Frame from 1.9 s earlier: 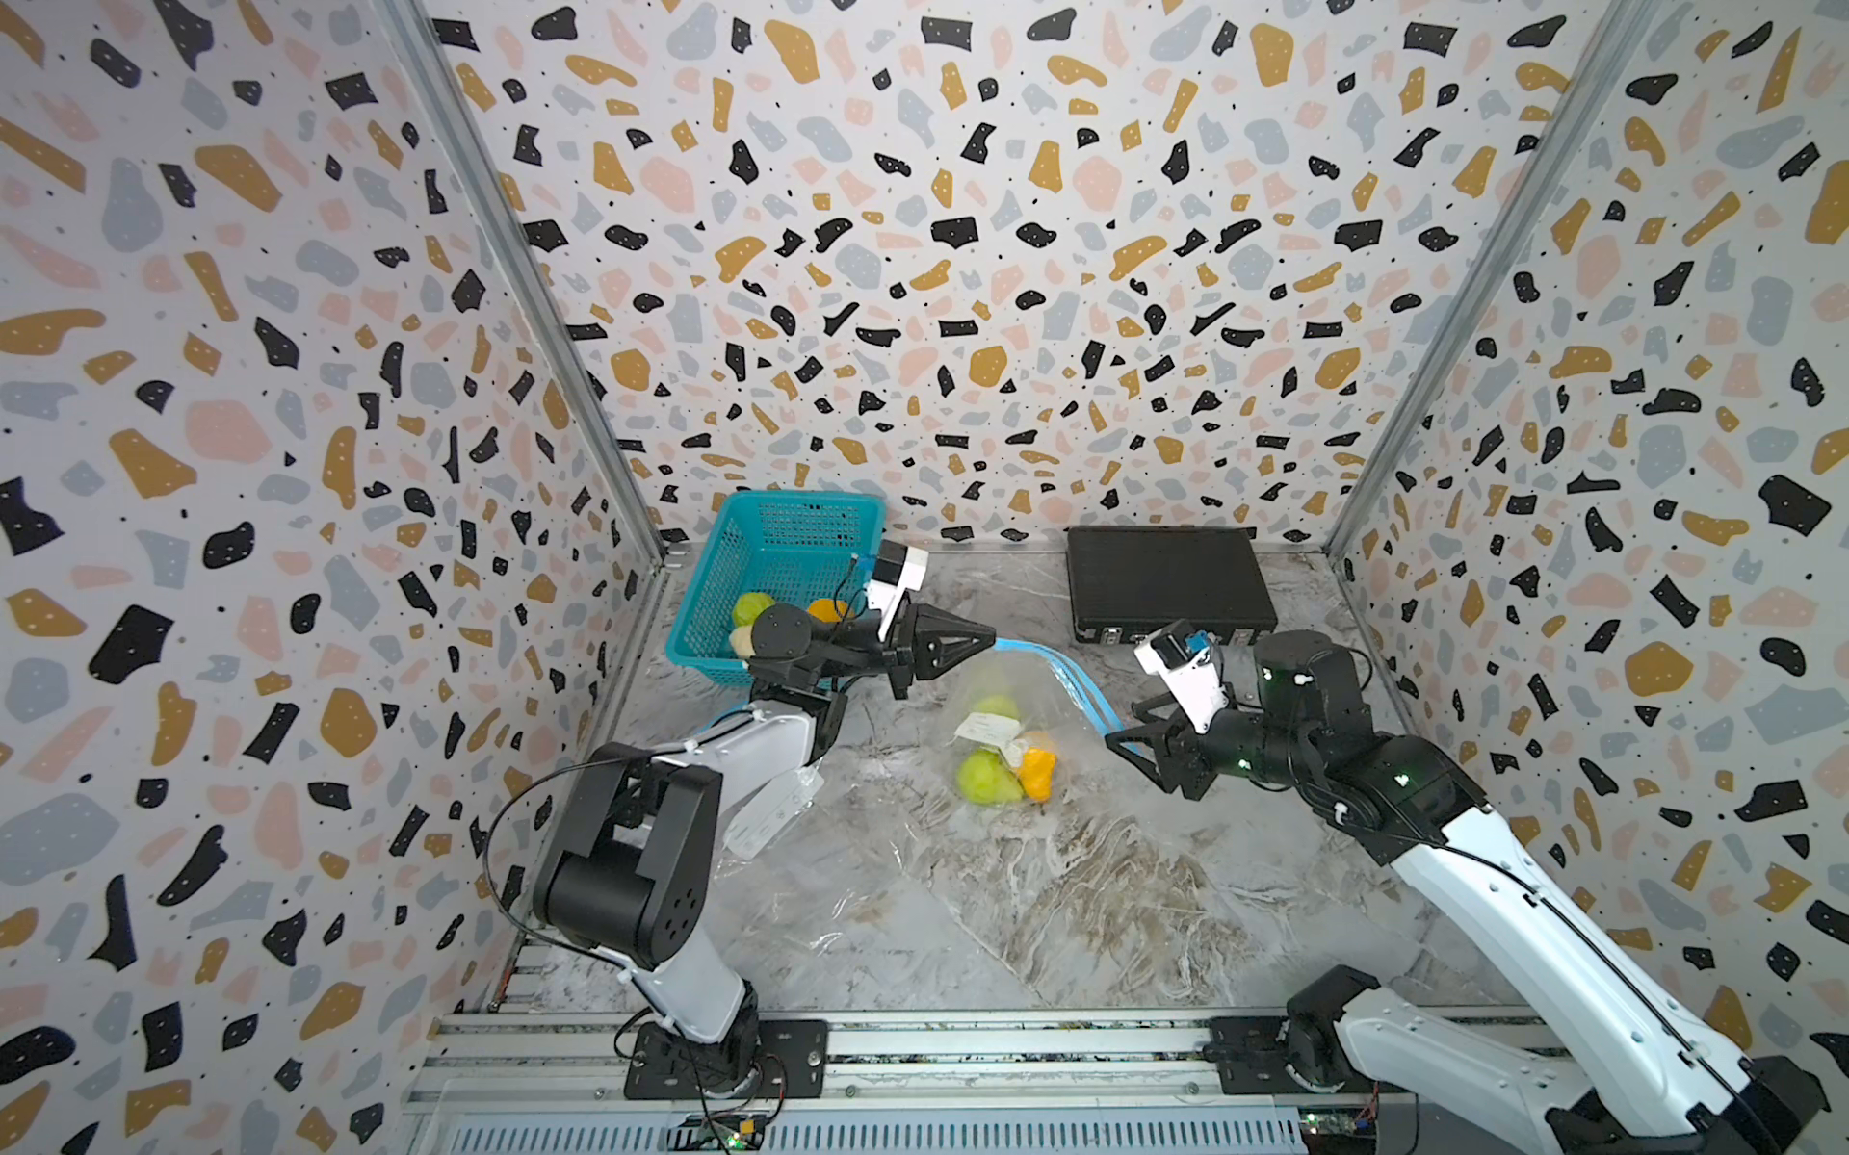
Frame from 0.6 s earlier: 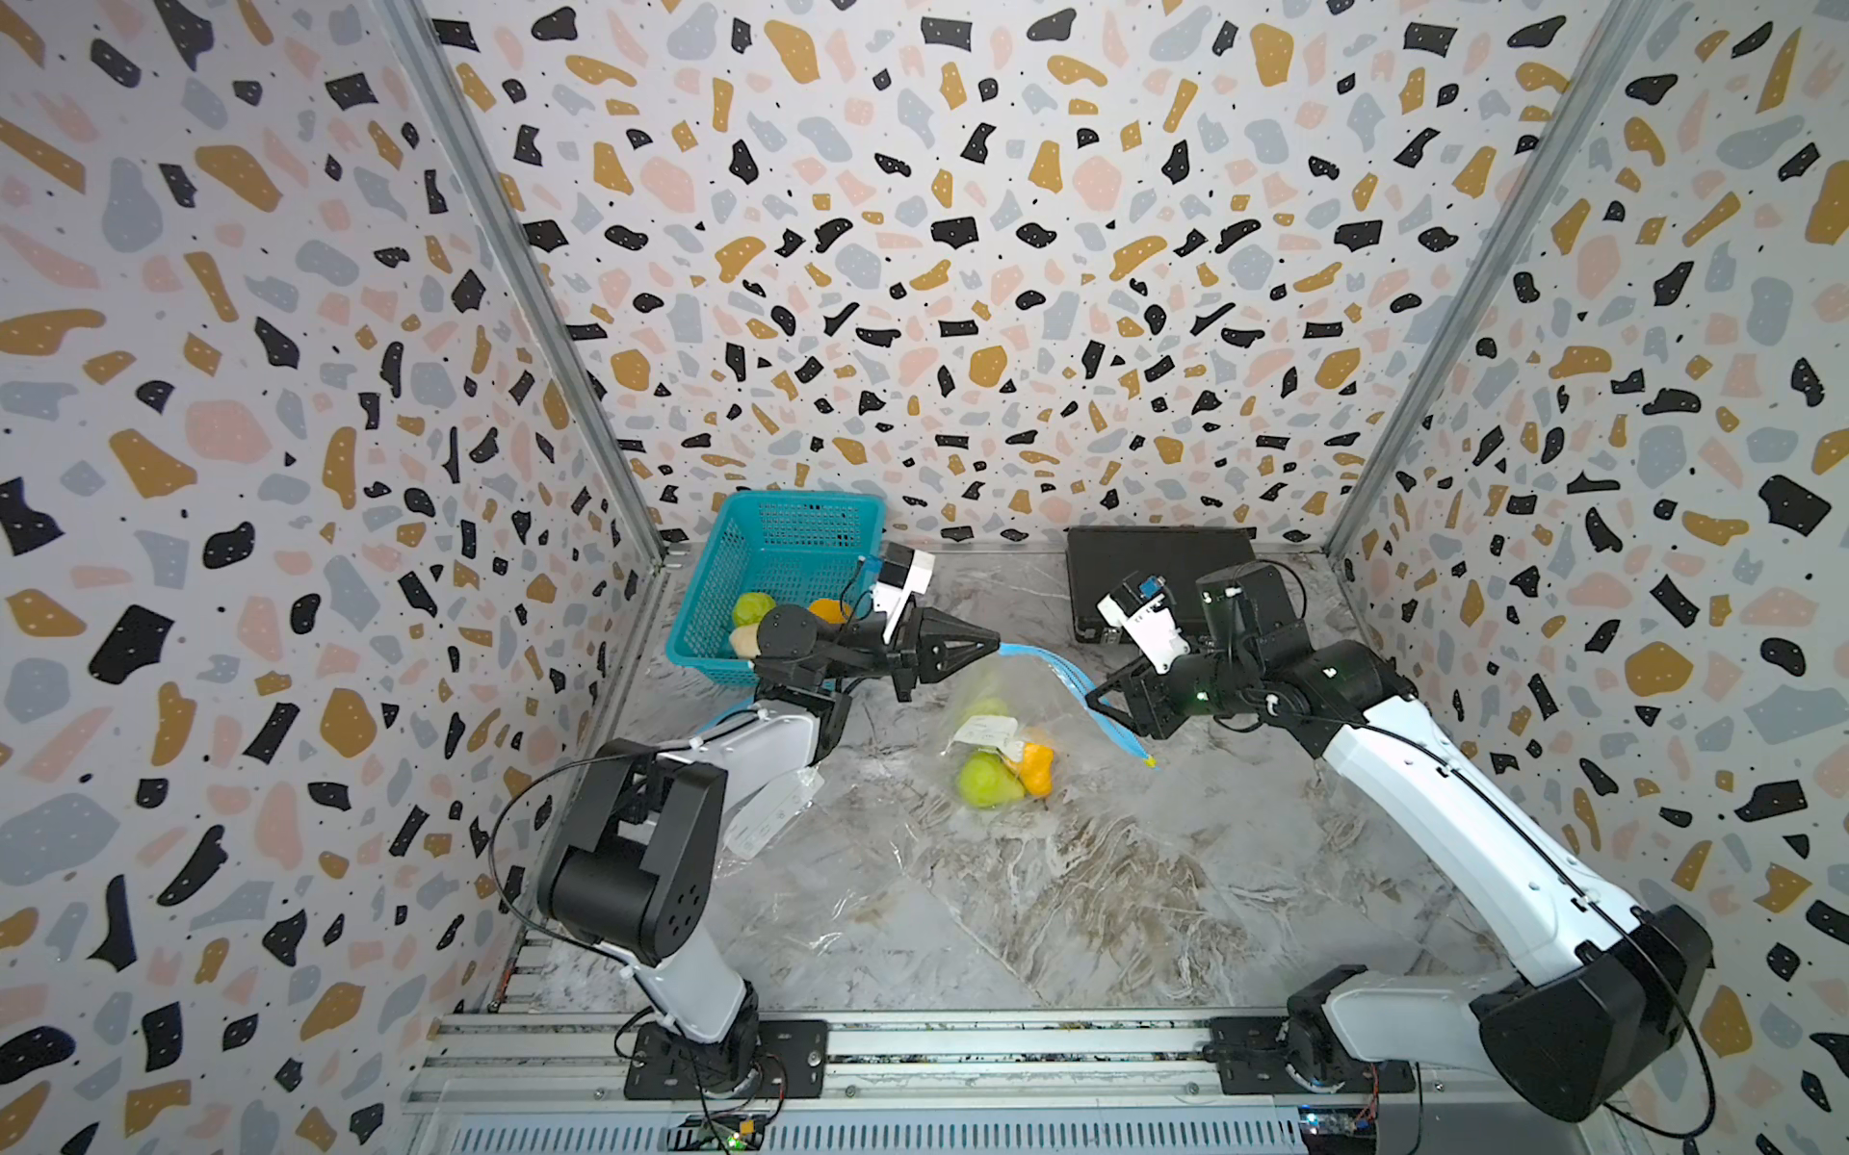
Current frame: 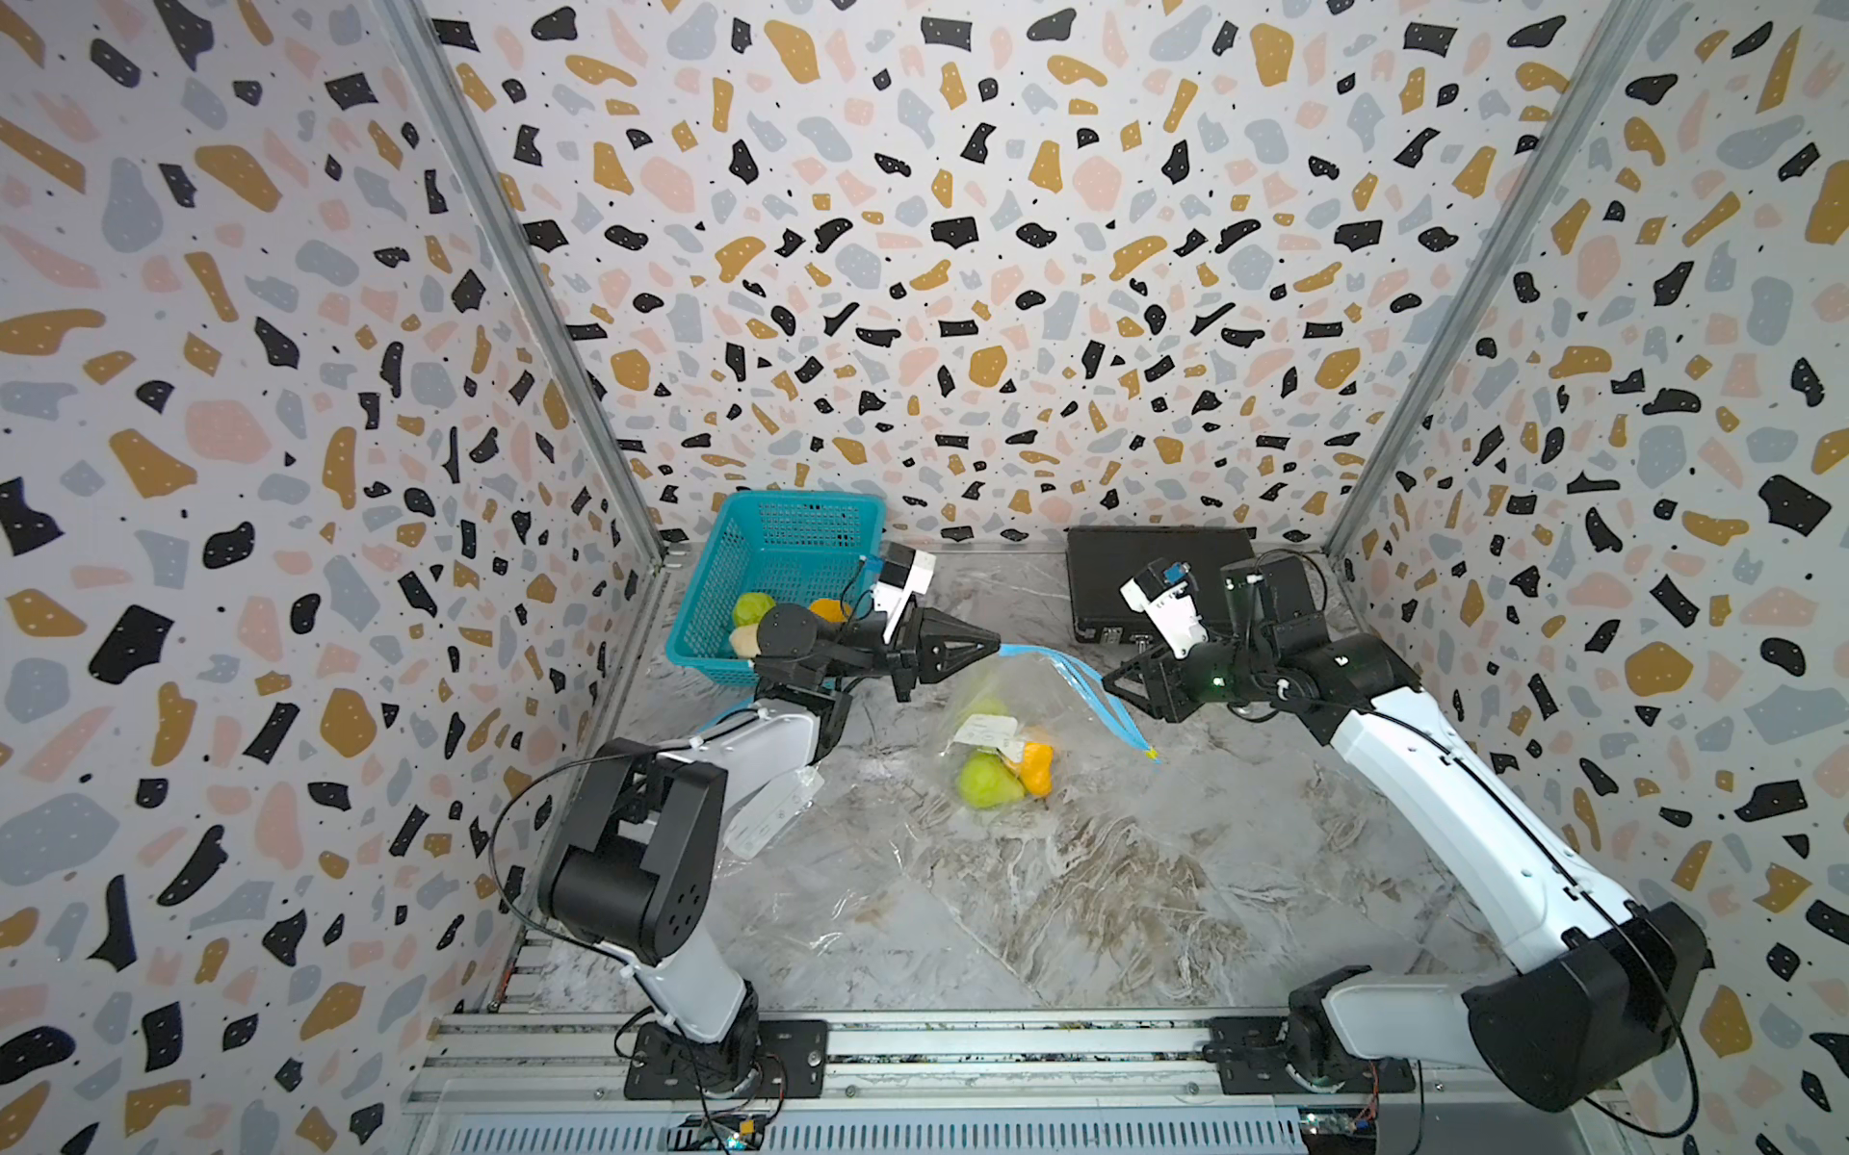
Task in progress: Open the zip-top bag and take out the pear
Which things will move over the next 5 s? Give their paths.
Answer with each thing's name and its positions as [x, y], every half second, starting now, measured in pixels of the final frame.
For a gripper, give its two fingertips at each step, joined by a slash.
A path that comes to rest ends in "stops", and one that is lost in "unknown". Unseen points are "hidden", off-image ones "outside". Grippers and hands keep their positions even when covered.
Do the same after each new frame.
clear zip-top bag with blue zipper: [1031, 722] [1031, 722] [1087, 679] [1171, 615] [1159, 699] [1156, 728] stops
green pear: [985, 777] [985, 777] [1057, 732] [1164, 664] hidden [1138, 739] stops
light green round fruit: [994, 719] [994, 719] [1057, 677] [1152, 615] hidden hidden hidden hidden [1167, 696] stops
yellow-orange fruit: [1034, 771] [1034, 771] [1104, 718] [1208, 637] hidden hidden hidden hidden hidden hidden hidden
robot's left gripper: [1000, 644]/[1000, 646] [1001, 643]/[1001, 645] [1004, 640]/[1004, 642] [984, 490]/[987, 528] [988, 677]/[1006, 706] [1063, 783]/[1075, 778] [1087, 764]/[1098, 755] [1108, 772]/[1125, 763] [1120, 783]/[1138, 773] [1128, 786]/[1145, 780] [1090, 817]/[1101, 815]
robot's right gripper: [1103, 683]/[1119, 673] [1089, 696]/[1103, 686] [1084, 692]/[1084, 692] [1188, 518]/[1188, 518] [1132, 709]/[1132, 709] [1126, 714]/[1126, 714] [1130, 719]/[1130, 719] stops

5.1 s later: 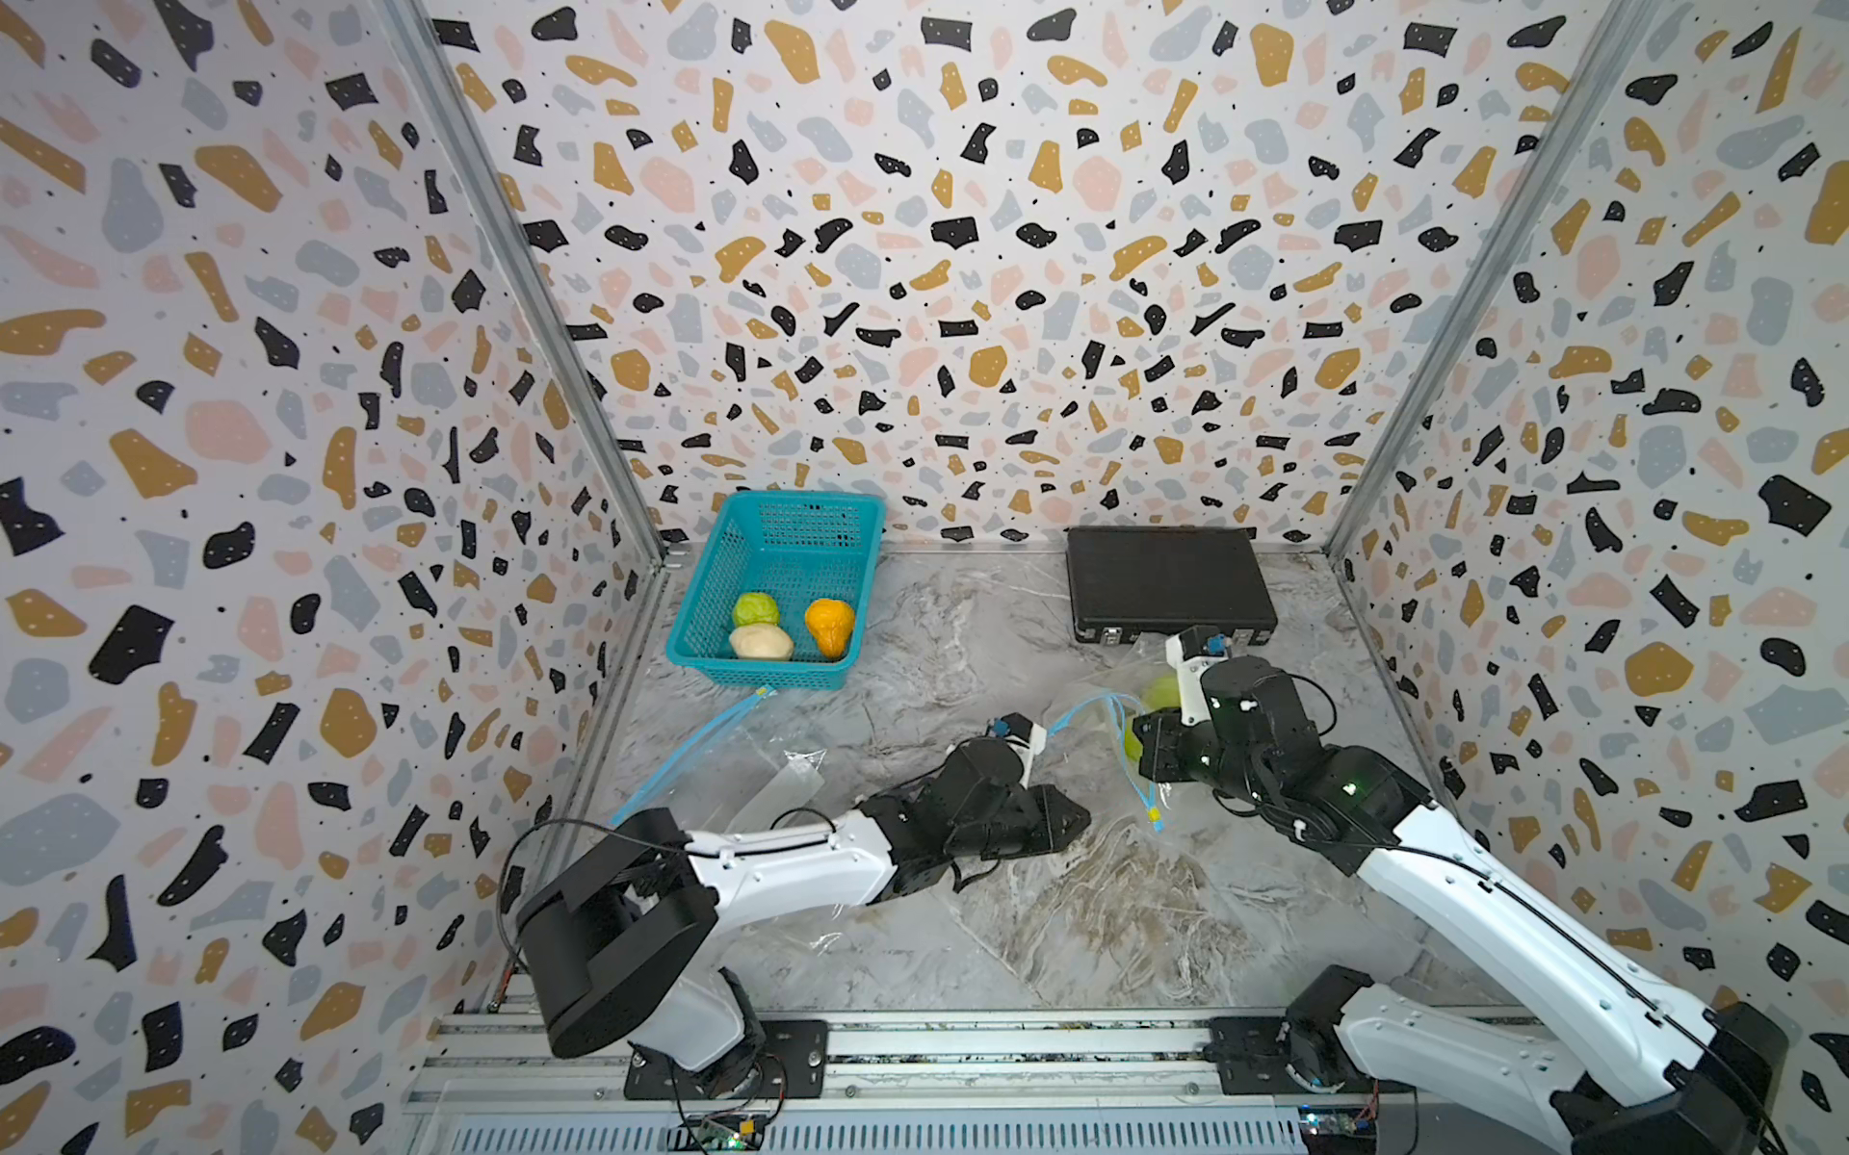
clear zip-top bag with blue zipper: [1161, 739] [1170, 739] [1170, 739] [1166, 742] [1156, 746] [1130, 749] [1110, 754] stops
green pear: [1144, 742] [1147, 742] [1144, 745] [1138, 748] [1130, 751] [1110, 756] [1078, 767] stops
light green round fruit: [1167, 696] [1167, 696] [1162, 696] [1160, 699] [1157, 703] [1145, 710] [1126, 722] stops
robot's left gripper: [1080, 821]/[1091, 819] [1099, 771]/[1133, 761] [1107, 789]/[1146, 778] [1107, 788]/[1140, 781] [1104, 784]/[1109, 783] [1057, 799]/[1058, 799] [1011, 796]/[1012, 795] [990, 783]/[1008, 769] [1094, 789]/[1102, 785] [1087, 786]/[1095, 783] [1047, 764]/[1056, 760]
robot's right gripper: [1136, 723]/[1136, 723] [1135, 722]/[1135, 722] [1133, 727]/[1133, 727] [1130, 733]/[1130, 733] [1125, 734]/[1125, 734] [1117, 736]/[1117, 736] [1097, 737]/[1097, 737] stops

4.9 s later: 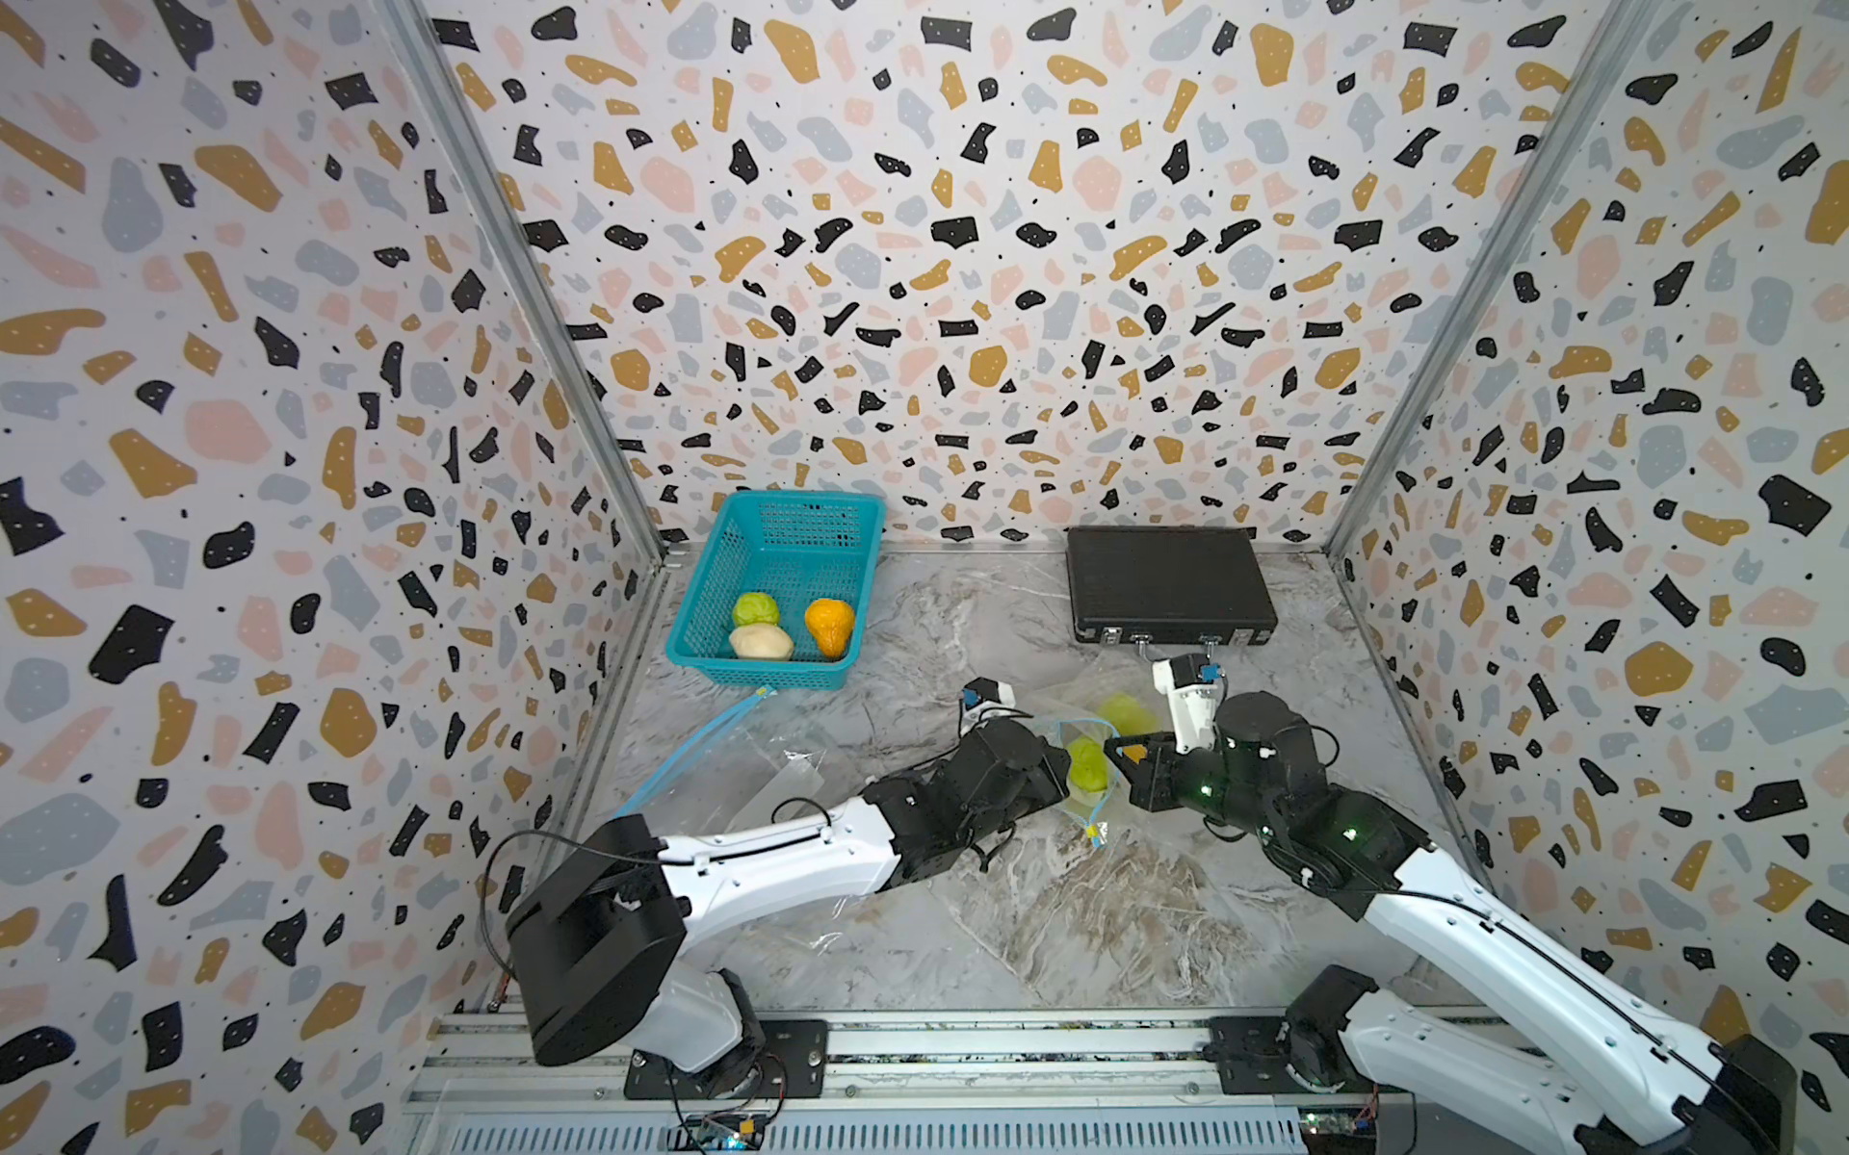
clear zip-top bag with blue zipper: [1109, 765] [1081, 763] [1072, 771] [1073, 771] [1089, 768] [1089, 770] [1086, 783] [1078, 803] stops
green pear: [1086, 765] [1079, 763] [1078, 765] [1078, 769] [1086, 783] [1086, 786] [1081, 782] hidden [1089, 791] [1084, 800] [1078, 812]
light green round fruit: [1124, 716] [1102, 731] [1101, 733] [1101, 733] [1104, 731] [1109, 731] [1106, 737] hidden [1121, 765] stops
yellow-orange fruit: [1138, 754] hidden hidden hidden hidden hidden hidden hidden [1147, 806] stops
robot's left gripper: [1060, 760]/[1068, 756] [980, 767]/[990, 762] [983, 773]/[995, 767] [1028, 777]/[1037, 772] [1059, 782]/[1066, 777] [1048, 782]/[1055, 777] [1050, 777]/[1058, 771] [1007, 798]/[1017, 790] [1019, 802]/[1041, 783] [1029, 794]/[1057, 772] [1040, 808]/[1053, 800]
robot's right gripper: [1108, 745]/[1108, 745] [1059, 777]/[1059, 777] [1050, 771]/[1050, 771] [1053, 776]/[1053, 776] [1070, 777]/[1070, 777] [1073, 775]/[1073, 775] [1059, 790]/[1059, 790] [1011, 825]/[1017, 826] [1112, 701]/[1127, 709] [1113, 782]/[1115, 783] [1099, 790]/[1099, 790]

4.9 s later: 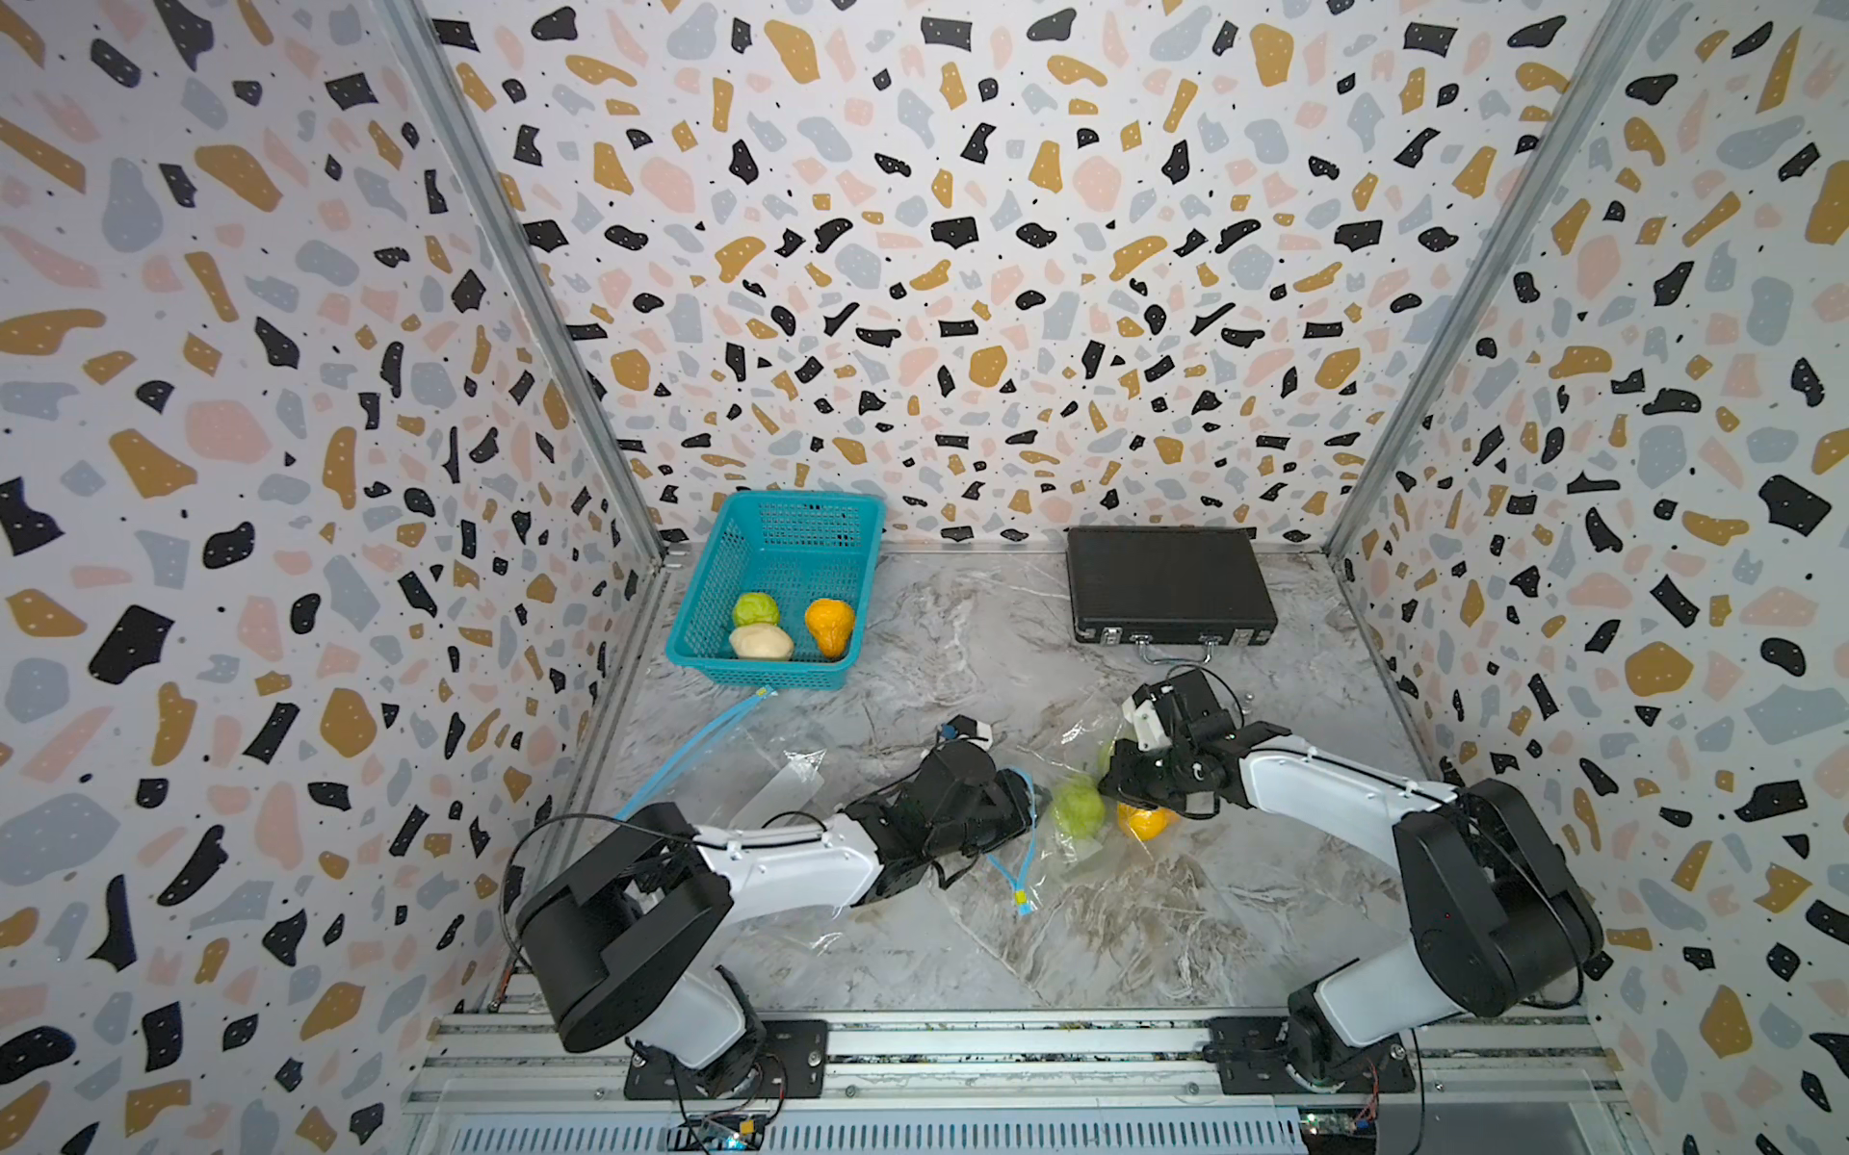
green pear: [1078, 808] [1081, 820] [1083, 820] [1078, 823] [1052, 834] [1054, 843] [1060, 849] [1078, 863] [1078, 856] [1066, 850] [1040, 844]
robot's left gripper: [1037, 806]/[1051, 797] [1040, 826]/[1070, 809] [1052, 834]/[1080, 817] [1050, 842]/[1087, 823] [1032, 840]/[1079, 828] [1000, 829]/[1044, 825] [1028, 827]/[1061, 829] [1045, 853]/[1083, 854] [1041, 878]/[1086, 877] [1037, 861]/[1088, 859] [1054, 855]/[1091, 854]
robot's right gripper: [1100, 788]/[1100, 788] [1096, 793]/[1096, 793] [1093, 794]/[1093, 794] [1082, 796]/[1082, 796] [1069, 805]/[1069, 805] stops

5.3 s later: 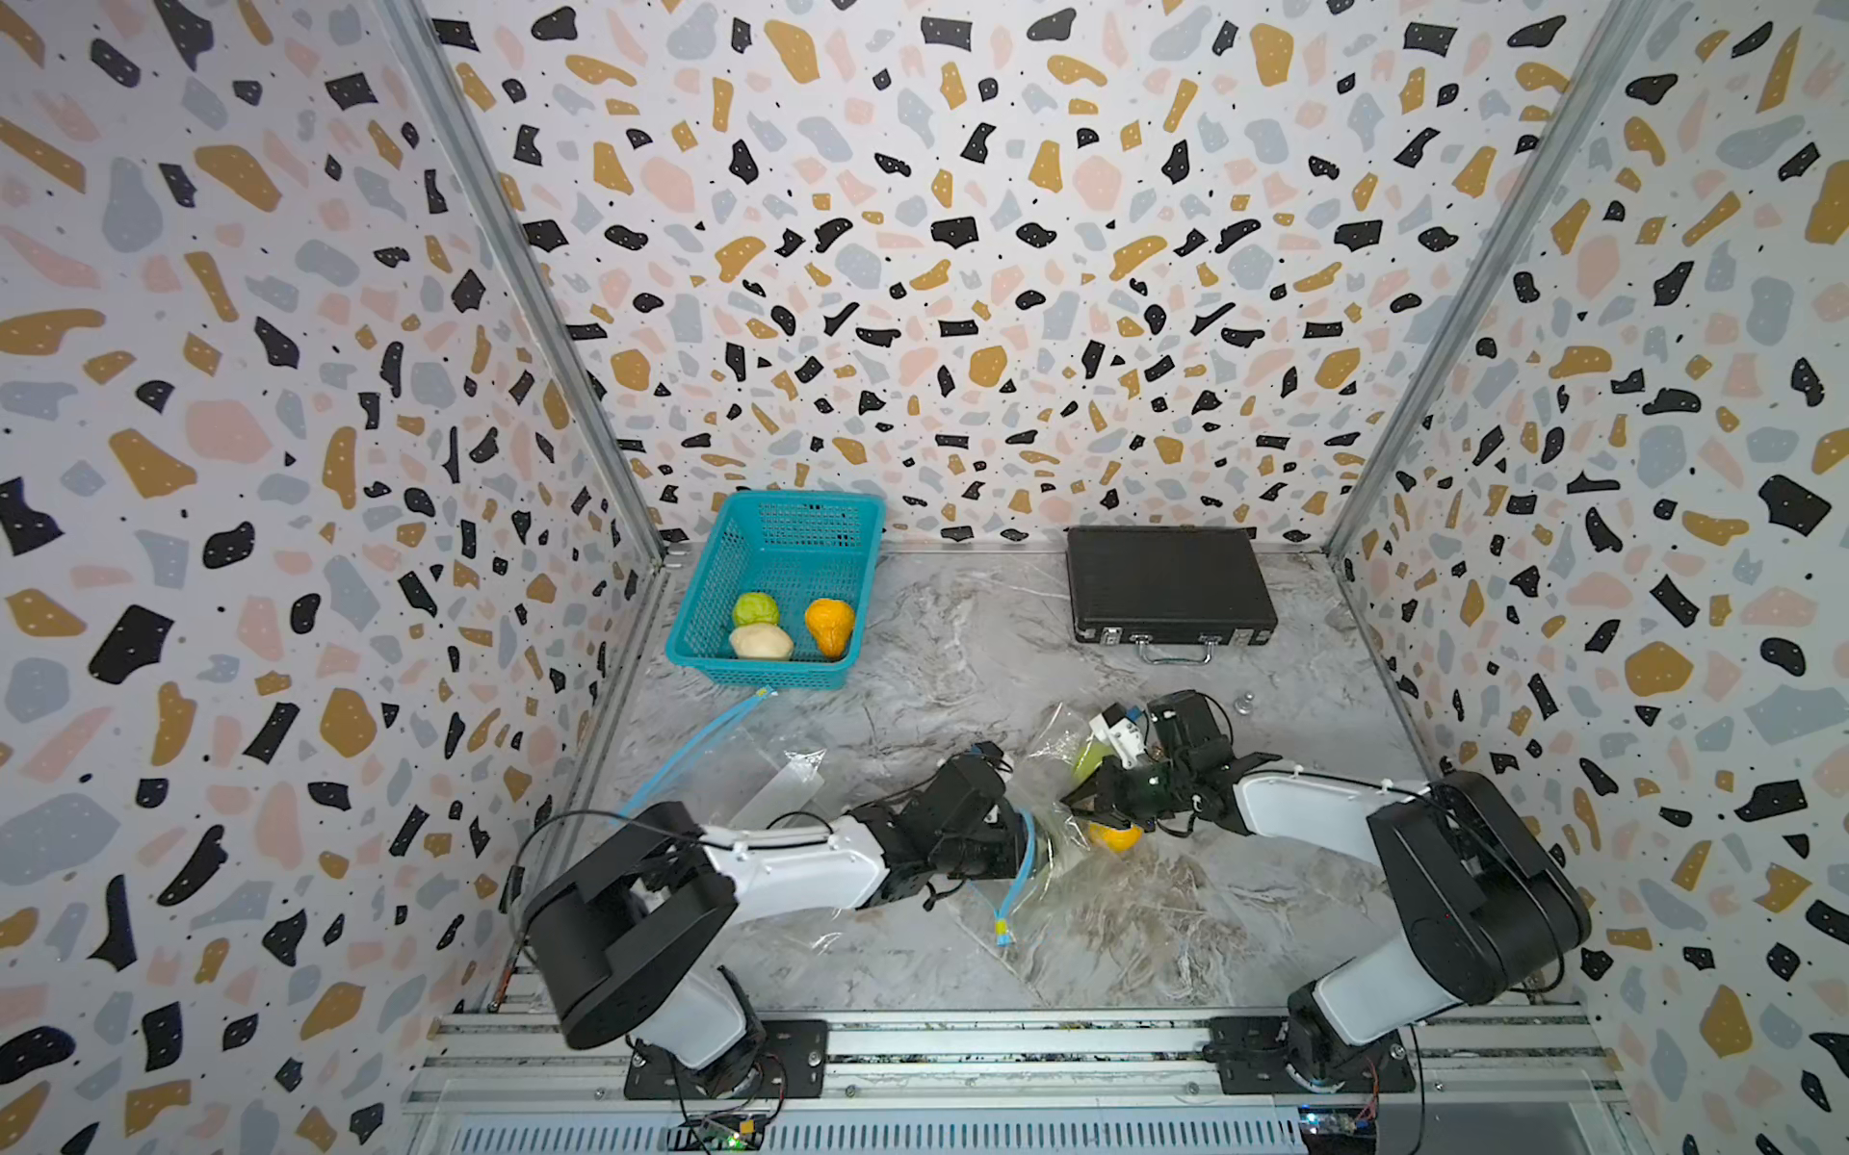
clear zip-top bag with blue zipper: [1069, 814] [1042, 812] [1026, 803] [1026, 802] [1029, 797] [1043, 791] [1031, 814] stops
green pear: [1026, 840] [975, 795] [959, 789] [954, 793] [945, 788] [919, 777] [846, 710] [838, 686] [830, 661] [823, 641] [823, 641]
light green round fruit: [1095, 762] [1086, 765] [1060, 763] [1058, 763] [1060, 751] [1086, 759] stops
yellow-orange fruit: [1115, 829] [1109, 823] [1086, 811] [1084, 809] [1089, 797] [1112, 806] stops
robot's left gripper: [1015, 848]/[1053, 845] [944, 800]/[980, 794] [940, 796]/[974, 789] [937, 807]/[971, 800] [930, 800]/[963, 792] [908, 786]/[943, 778] [829, 728]/[864, 711] [772, 598]/[804, 578] [765, 612]/[816, 580] [845, 824]/[856, 817] [909, 879]/[919, 873]
robot's right gripper: [1062, 807]/[1062, 807] [1089, 792]/[1090, 792] [1117, 751]/[1148, 760] [1094, 775]/[1117, 783] [1119, 759]/[1119, 759] [1165, 776]/[1165, 776] stops

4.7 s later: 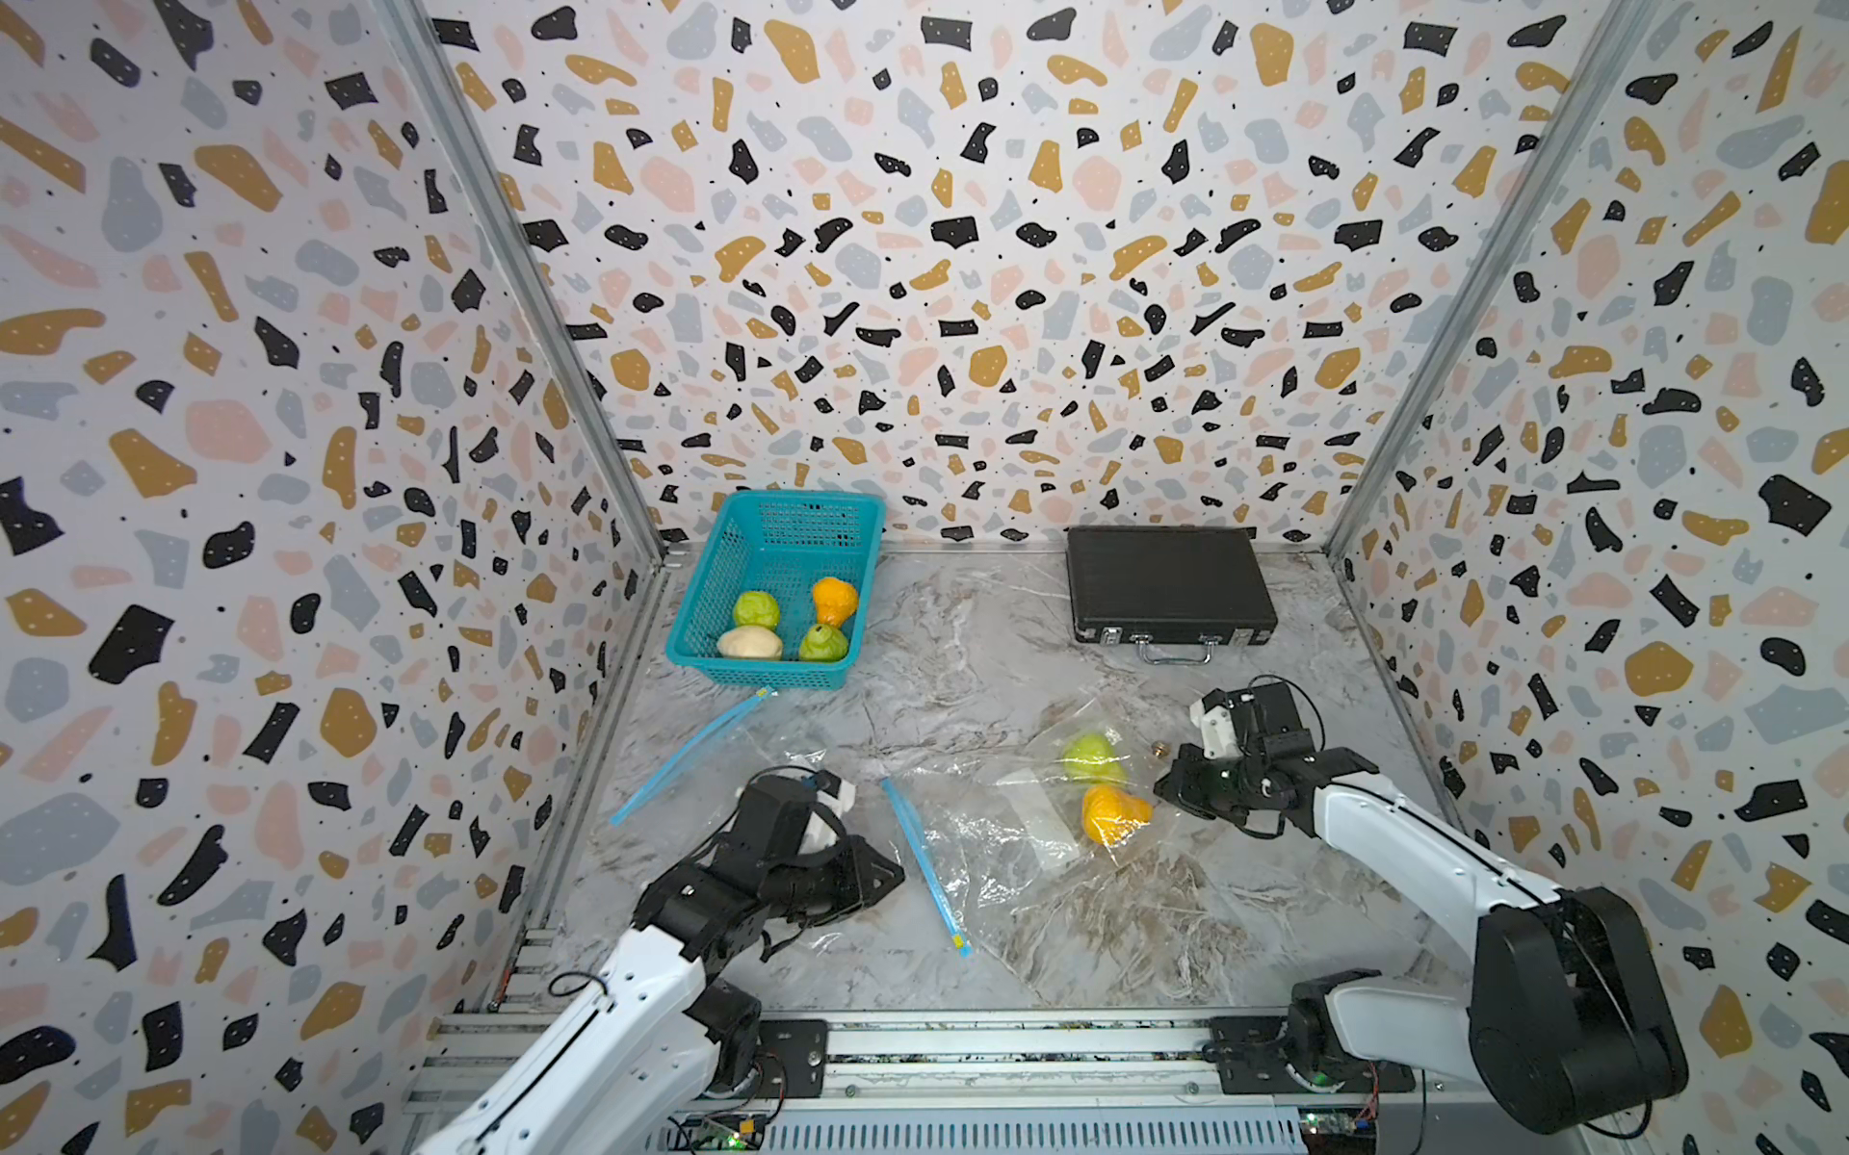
light green round fruit: [1089, 757] [1089, 757] [1091, 763] [1073, 770] [1059, 774] [1045, 778] [1025, 785] [1015, 787] [1012, 785] hidden hidden
yellow-orange fruit: [1115, 814] [1112, 814] [1106, 814] [1079, 821] [1060, 824] [1043, 832] [1018, 846] [1008, 850] [1006, 849] [985, 843] [971, 832]
robot's left gripper: [892, 879]/[902, 874] [916, 870]/[926, 863] [937, 837]/[951, 826] [951, 823]/[968, 802] [949, 827]/[966, 803] [954, 824]/[964, 809] [953, 848]/[961, 837] [916, 850]/[927, 841] [897, 873]/[910, 864] [849, 803]/[859, 793] [826, 770]/[838, 762]
robot's right gripper: [1156, 789]/[1156, 789] [1157, 787]/[1157, 787] [1154, 786]/[1154, 786] [1135, 775]/[1135, 775] [1136, 757]/[1136, 757] [1125, 764]/[1125, 764] [1133, 778]/[1133, 778] [1137, 776]/[1169, 786] [1101, 811]/[1143, 799] [987, 896]/[1022, 864] [977, 858]/[1016, 823]

